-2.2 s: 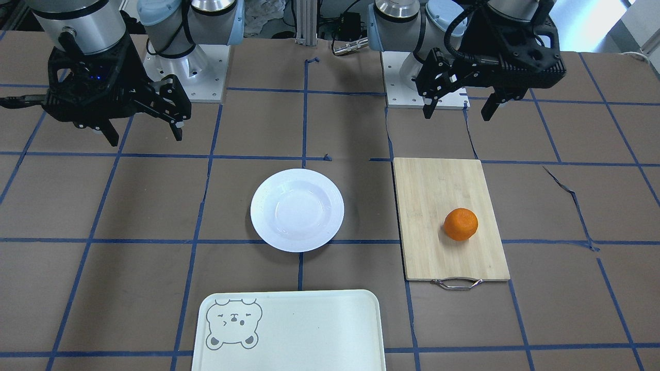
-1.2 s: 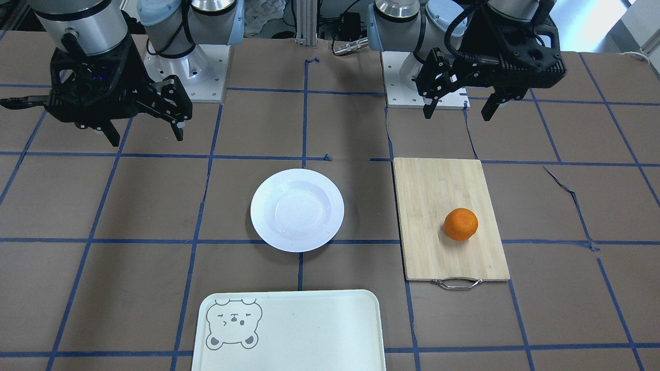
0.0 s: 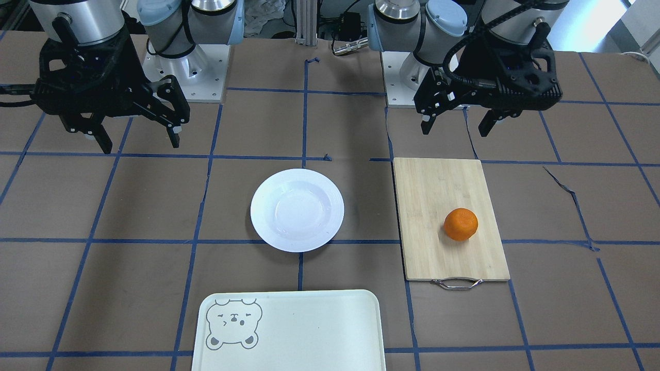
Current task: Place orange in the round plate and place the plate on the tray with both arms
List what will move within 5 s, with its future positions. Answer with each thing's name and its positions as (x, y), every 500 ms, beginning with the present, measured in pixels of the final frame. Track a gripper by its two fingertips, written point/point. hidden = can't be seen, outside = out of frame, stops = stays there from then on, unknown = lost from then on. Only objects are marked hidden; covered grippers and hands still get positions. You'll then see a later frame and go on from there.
orange: (461, 225) (461, 225) (461, 225) (462, 226) (462, 227) (448, 224) (425, 217) (369, 211) (300, 205) stops
robot's left gripper: (480, 132)/(427, 131) (484, 175)/(439, 178) (479, 203)/(440, 208) (474, 210)/(437, 214) (481, 218)/(445, 222) (478, 223)/(450, 225) (457, 215)/(429, 219) (372, 196)/(344, 203) (311, 191)/(285, 200) (326, 195)/(291, 208) (402, 204)/(359, 216)
robot's right gripper: (175, 144)/(113, 149) (175, 116)/(113, 122) (176, 104)/(113, 112) (170, 108)/(105, 116) (162, 92)/(93, 100) (162, 93)/(92, 103) (162, 102)/(91, 113) (160, 103)/(89, 113) (167, 125)/(100, 135) (175, 154)/(111, 165) (211, 201)/(161, 211)

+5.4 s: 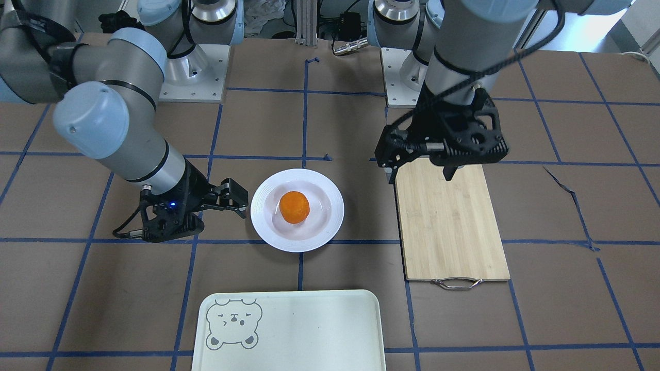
orange: (294, 207) (294, 207) (295, 207) (294, 207) (296, 206) (298, 213) (299, 238) (298, 266) (293, 302) (287, 337) (281, 360)
white round plate: (297, 210) (297, 210) (297, 210) (297, 210) (299, 210) (301, 218) (302, 243) (300, 269) (293, 299) (286, 328) (280, 347)
robot's left gripper: (444, 176)/(392, 181) (454, 147)/(400, 149) (455, 121)/(403, 123) stops
robot's right gripper: (244, 214)/(203, 224) (270, 207)/(238, 218) (279, 203)/(249, 213) (279, 203)/(252, 210) (280, 204)/(265, 207) (277, 206)/(275, 206) (277, 223)/(275, 223) (276, 277)/(274, 277) (276, 341)/(274, 340) (263, 346)/(256, 343) (232, 361)/(200, 351)

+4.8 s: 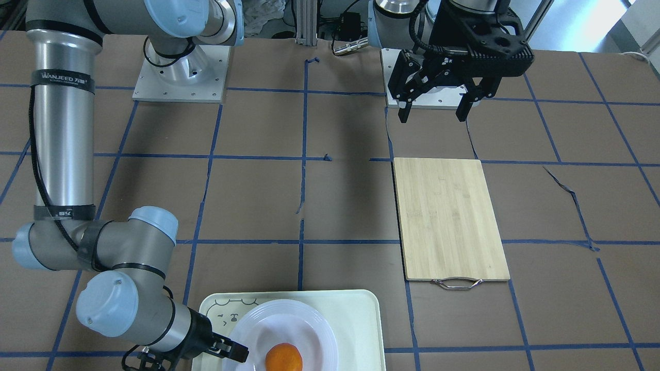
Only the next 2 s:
robot's right gripper: (246, 356)/(224, 348) (215, 360)/(175, 351) (175, 317)/(123, 316) (158, 230)/(95, 236) (148, 152)/(79, 160)

